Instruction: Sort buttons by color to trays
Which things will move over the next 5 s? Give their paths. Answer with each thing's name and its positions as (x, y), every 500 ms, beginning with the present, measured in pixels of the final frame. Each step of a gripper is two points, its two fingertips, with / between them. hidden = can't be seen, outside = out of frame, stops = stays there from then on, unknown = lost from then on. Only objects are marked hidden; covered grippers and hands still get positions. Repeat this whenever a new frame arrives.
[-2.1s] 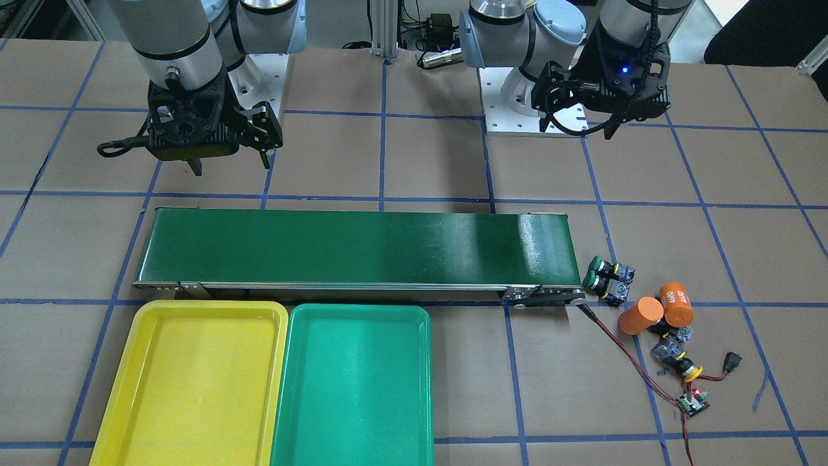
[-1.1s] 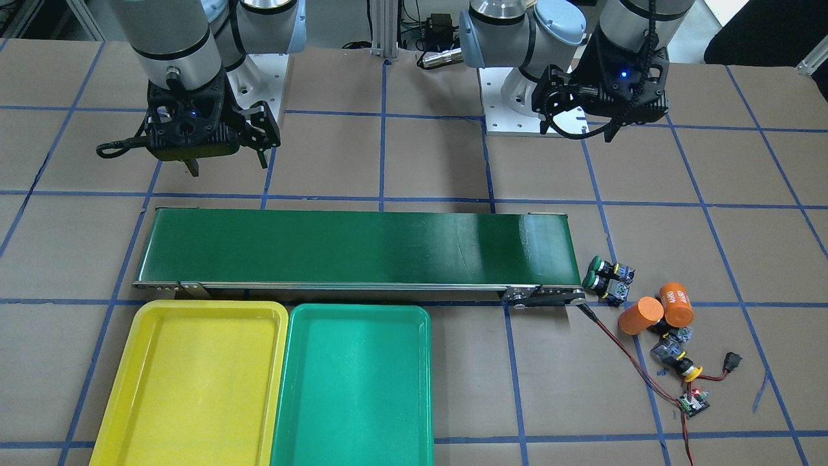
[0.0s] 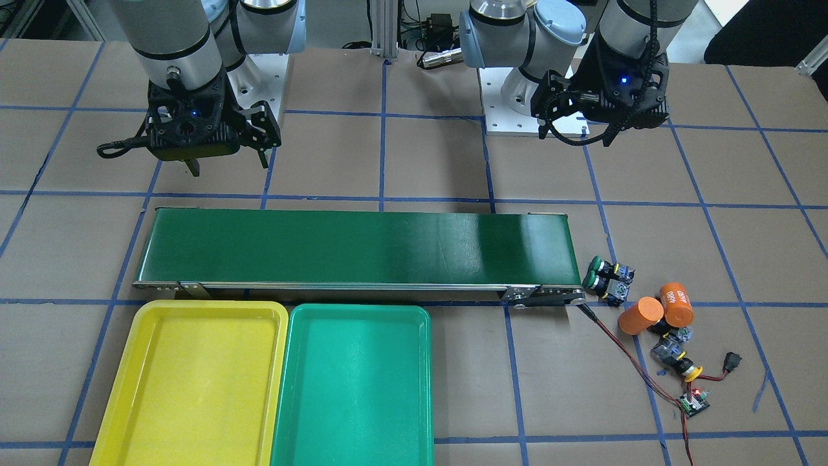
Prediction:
plain orange cylinder: (640, 315) (640, 315) (640, 315) (640, 315) (640, 315) (640, 315) (643, 309) (646, 303) (649, 296) (612, 274) (566, 246)
robot's left gripper: (601, 144)/(543, 137) (617, 148)/(559, 143) (668, 192)/(611, 192) (700, 265)/(645, 266) (698, 303)/(647, 301) (682, 319)/(634, 314) (672, 322)/(627, 317) (659, 322)/(634, 319) (669, 310)/(642, 306) (611, 259)/(583, 256) (577, 244)/(551, 241)

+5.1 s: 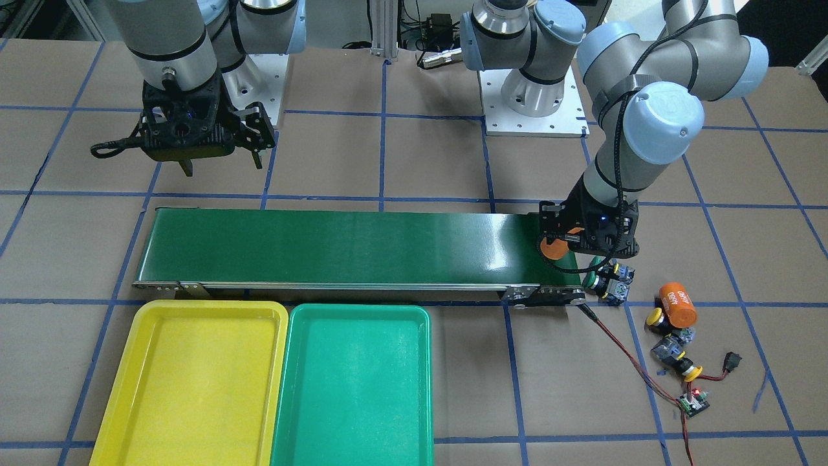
plain orange cylinder: (560, 243) (551, 242) (542, 241) (533, 241) (524, 241) (515, 241) (507, 241) (498, 241) (488, 241) (479, 240) (470, 240)
orange cylinder with white print: (678, 306) (678, 306) (678, 306) (678, 306) (678, 306) (678, 306) (678, 306) (679, 306) (682, 307) (649, 290) (616, 273)
robot's left gripper: (576, 244)/(550, 241) (568, 243)/(543, 239) (575, 241)/(535, 236) (613, 230)/(561, 223) (707, 246)/(653, 236) (727, 272)/(676, 257) (720, 292)/(673, 275) (707, 305)/(663, 287) (690, 307)/(665, 296) (696, 295)/(671, 287) (649, 273)/(623, 270)

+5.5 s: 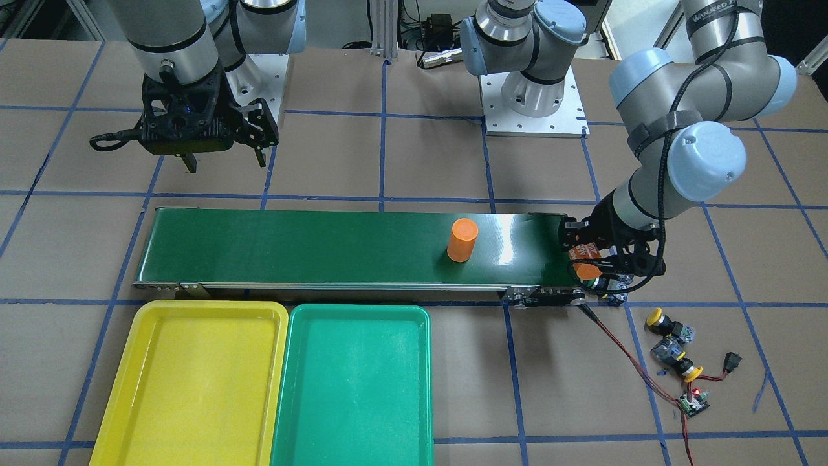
plain orange cylinder: (462, 239) (453, 239) (444, 239) (435, 239) (425, 239) (417, 239) (408, 239) (399, 239) (390, 238) (382, 238) (374, 238)
orange cylinder with white print: (585, 258) (571, 254) (558, 251) (545, 247) (535, 247) (527, 247) (518, 247) (510, 247) (501, 247) (493, 247) (485, 247)
robot's left gripper: (590, 250)/(566, 248) (570, 238)/(546, 236) (572, 237)/(537, 233) (609, 249)/(561, 246) (677, 306)/(627, 310) (695, 337)/(650, 346) (686, 344)/(646, 353) (689, 340)/(652, 348) (696, 350)/(659, 359) (695, 357)/(659, 366) (681, 361)/(666, 365)

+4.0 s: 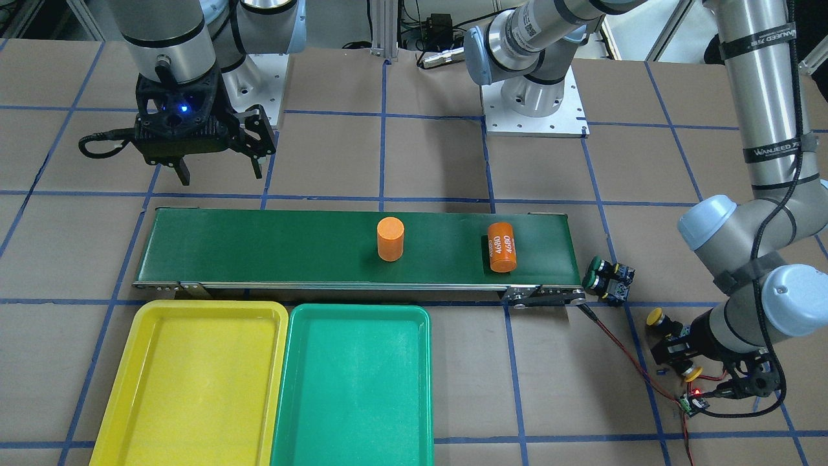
plain orange cylinder: (391, 238) (382, 238) (374, 238) (366, 238) (357, 238) (347, 238) (339, 238) (331, 238) (323, 238) (315, 237) (306, 237)
orange cylinder with white print: (502, 247) (494, 247) (485, 247) (478, 247) (470, 247) (461, 246) (453, 246) (445, 246) (437, 246) (430, 246) (421, 246)
yellow push button with black body: (678, 360) (678, 361) (679, 362) (675, 350) (628, 304) (567, 250) (560, 247) (552, 244) (544, 243) (537, 243) (530, 243)
robot's left gripper: (696, 349)/(658, 358) (695, 357)/(659, 366) (682, 361)/(665, 365) (682, 354)/(666, 356) (621, 303)/(603, 301) (575, 252)/(558, 249) (566, 246)/(550, 242) (567, 247)/(541, 240) (597, 247)/(550, 237) (678, 274)/(629, 273) (697, 301)/(655, 307)

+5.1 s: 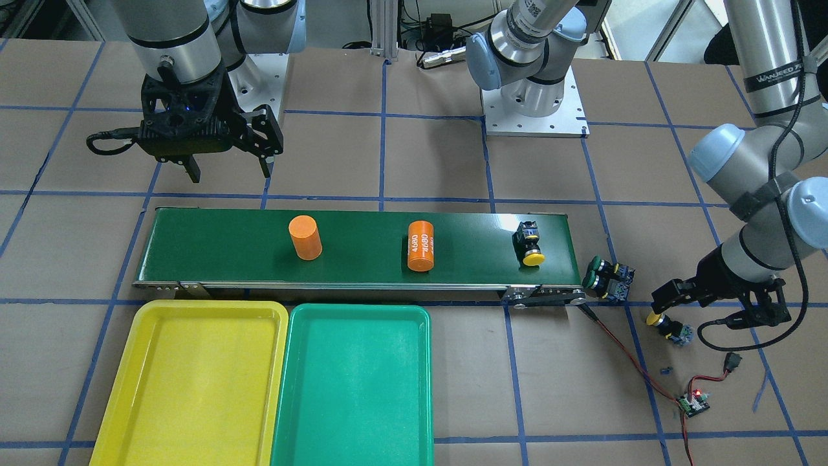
plain orange cylinder: (305, 237) (297, 237) (289, 237) (280, 237) (271, 237) (262, 237) (252, 237) (243, 237) (234, 236) (224, 236) (213, 236)
orange cylinder with white print: (420, 246) (413, 246) (405, 246) (397, 246) (388, 246) (380, 246) (371, 245) (362, 245) (353, 245) (343, 245) (334, 245)
yellow push button with black body: (529, 243) (522, 243) (514, 243) (506, 243) (498, 243) (490, 243) (481, 243) (473, 243) (464, 243) (456, 243) (446, 242)
yellow push button with black body: (670, 326) (672, 326) (669, 324) (632, 298) (594, 273) (566, 256) (557, 254) (548, 252) (539, 251) (529, 251) (520, 251)
robot's left gripper: (697, 303)/(655, 309) (694, 317)/(654, 324) (678, 324)/(656, 328) (680, 318)/(661, 321) (623, 280)/(602, 278) (566, 253)/(546, 248) (563, 251)/(544, 245) (561, 249)/(542, 244) (576, 251)/(532, 238) (645, 267)/(597, 262) (660, 286)/(621, 297)

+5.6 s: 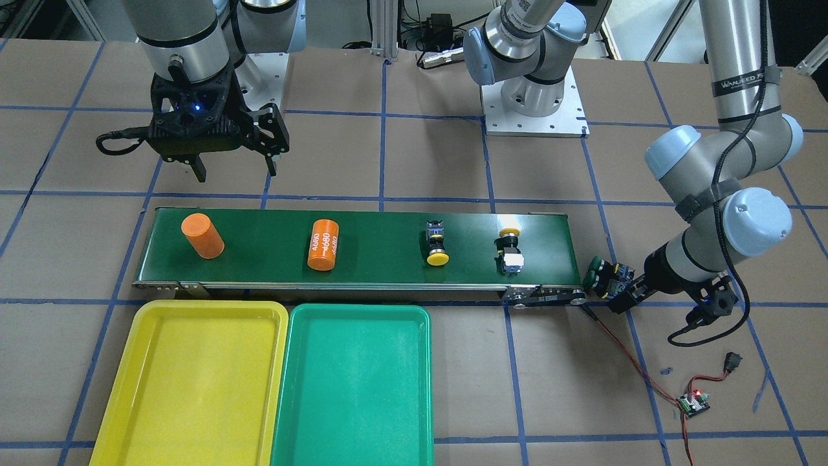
plain orange cylinder: (202, 236) (192, 236) (183, 236) (174, 235) (165, 235) (155, 234) (145, 234) (135, 236) (127, 249) (122, 259) (122, 259)
orange cylinder with white print: (323, 245) (314, 245) (304, 245) (295, 245) (287, 245) (278, 244) (270, 244) (261, 243) (252, 243) (244, 243) (238, 243)
yellow push button with black body: (436, 242) (427, 242) (418, 242) (410, 242) (401, 242) (393, 242) (385, 242) (377, 242) (369, 242) (361, 242) (354, 242)
yellow push button with black body: (510, 251) (501, 251) (493, 251) (485, 251) (476, 250) (468, 250) (460, 250) (452, 250) (444, 250) (437, 250) (430, 250)
green push button with black body: (605, 286) (605, 286) (605, 286) (604, 281) (602, 274) (594, 268) (578, 265) (563, 261) (555, 252) (547, 244) (543, 242)
robot's left gripper: (642, 284)/(611, 307) (636, 290)/(607, 314) (630, 289)/(601, 313) (620, 281)/(591, 303) (622, 292)/(605, 304) (652, 302)/(635, 310) (656, 306)/(635, 309) (570, 285)/(549, 281) (562, 272)/(542, 264) (561, 266)/(540, 257) (584, 270)/(539, 252)
robot's right gripper: (272, 174)/(208, 179) (272, 174)/(208, 179) (272, 174)/(208, 179) (271, 173)/(206, 178) (271, 164)/(207, 169) (272, 169)/(208, 175) (272, 166)/(207, 172) (289, 174)/(227, 180) (314, 202)/(256, 207) (367, 255)/(314, 260) (383, 255)/(335, 261)

